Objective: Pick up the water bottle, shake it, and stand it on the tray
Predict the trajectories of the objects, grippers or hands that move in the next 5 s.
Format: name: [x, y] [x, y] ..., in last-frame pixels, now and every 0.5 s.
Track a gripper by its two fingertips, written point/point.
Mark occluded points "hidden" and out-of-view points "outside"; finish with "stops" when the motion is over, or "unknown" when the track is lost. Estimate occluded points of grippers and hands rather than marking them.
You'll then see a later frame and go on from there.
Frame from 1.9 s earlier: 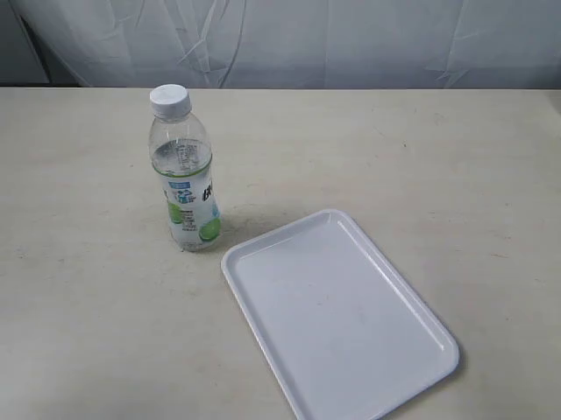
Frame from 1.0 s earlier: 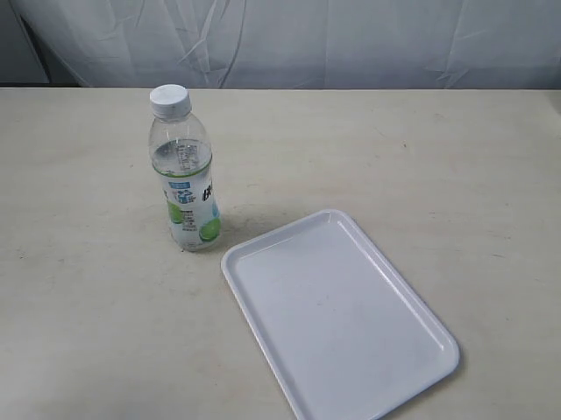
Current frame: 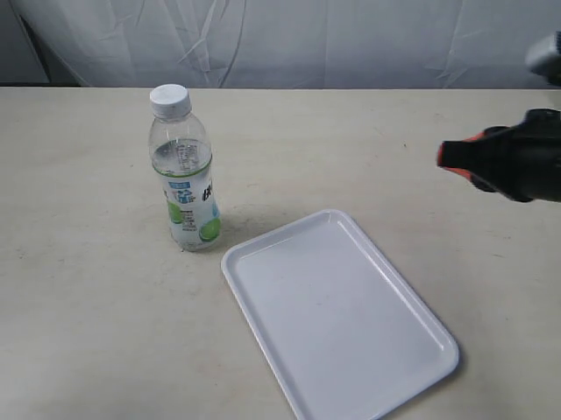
clear water bottle: [185, 171] [185, 171] [185, 171] [185, 171] [185, 171] [185, 170] [186, 168] [207, 149] [213, 151] [239, 102] [279, 192]
robot's right gripper: [441, 156]/[441, 156] [292, 165]/[292, 165] [232, 179]/[232, 179] [185, 193]/[222, 180] [171, 210]/[240, 178] [153, 181]/[222, 150] [156, 172]/[203, 151] [110, 151]/[168, 128] [167, 168]/[223, 137] [196, 119]/[263, 94] [226, 119]/[295, 95]

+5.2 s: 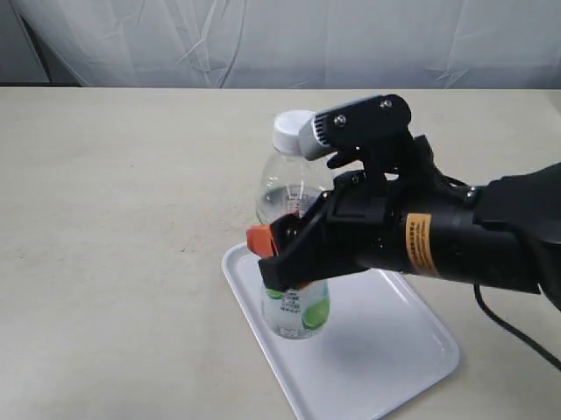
clear water bottle: [295, 228] [317, 164] [333, 139] [339, 185] [366, 180] [384, 184] [328, 181] [312, 187] [320, 192] [318, 230] [319, 227]
robot's right gripper: [249, 230]/[306, 199] [309, 142]/[374, 126] [268, 172]/[329, 145] [291, 227]/[348, 202] [311, 194]/[372, 165] [342, 188]/[405, 171] [268, 194]/[327, 169] [273, 198]/[328, 174] [288, 219]/[335, 182] [285, 250]/[326, 208] [286, 244]/[330, 207]

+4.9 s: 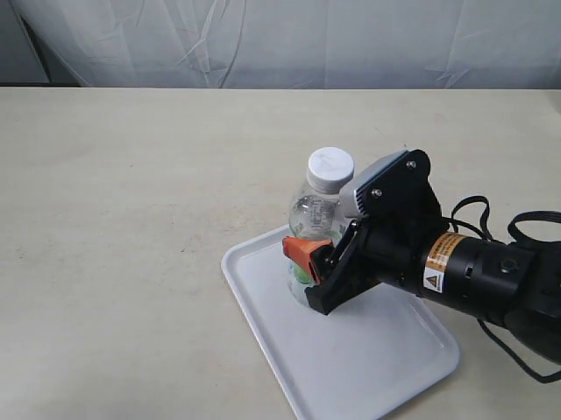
robot's right gripper: [286, 244]/[329, 207] [287, 244]/[332, 210] [282, 248]/[343, 206] [320, 278]/[384, 235] [417, 279]/[419, 278] [428, 260]/[429, 260] outside outside outside stops

